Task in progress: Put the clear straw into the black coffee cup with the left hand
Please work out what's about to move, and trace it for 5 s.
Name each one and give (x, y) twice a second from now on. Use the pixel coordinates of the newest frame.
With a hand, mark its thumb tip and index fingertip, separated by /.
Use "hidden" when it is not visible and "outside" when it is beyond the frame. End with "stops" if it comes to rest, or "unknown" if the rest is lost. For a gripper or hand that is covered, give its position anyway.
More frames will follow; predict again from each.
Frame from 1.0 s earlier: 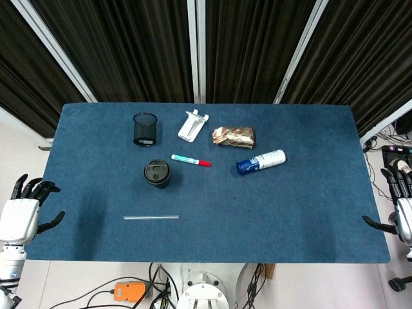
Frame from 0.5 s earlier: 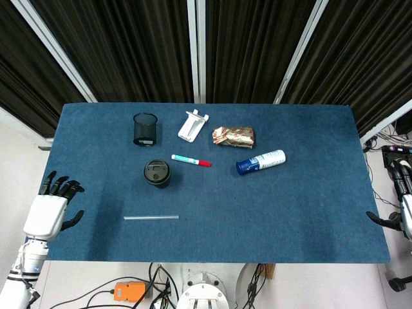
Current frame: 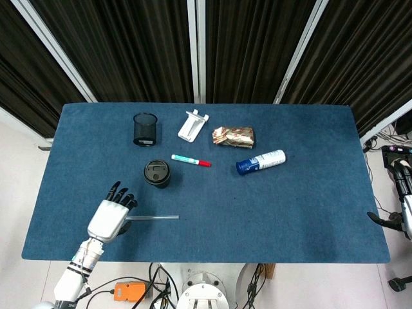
clear straw: (151, 218) (151, 218) (151, 218) (151, 218) (144, 214) (127, 187) (139, 160) (156, 157) (157, 160) (156, 161) (156, 172)
left robot hand: (130, 223)/(136, 205) (143, 222)/(149, 207) (149, 221)/(156, 210) (148, 220)/(155, 211) (140, 218)/(146, 207) (125, 192)/(126, 183) (139, 164)/(137, 156) (156, 162)/(154, 153) (157, 165)/(154, 155) (155, 166)/(154, 157) (154, 171)/(154, 152)
right robot hand: (368, 213)/(389, 167) (368, 214)/(389, 167) (369, 215)/(389, 168) (368, 216)/(389, 169) (369, 216)/(389, 169) (358, 221)/(371, 174) (356, 224)/(366, 177) stops

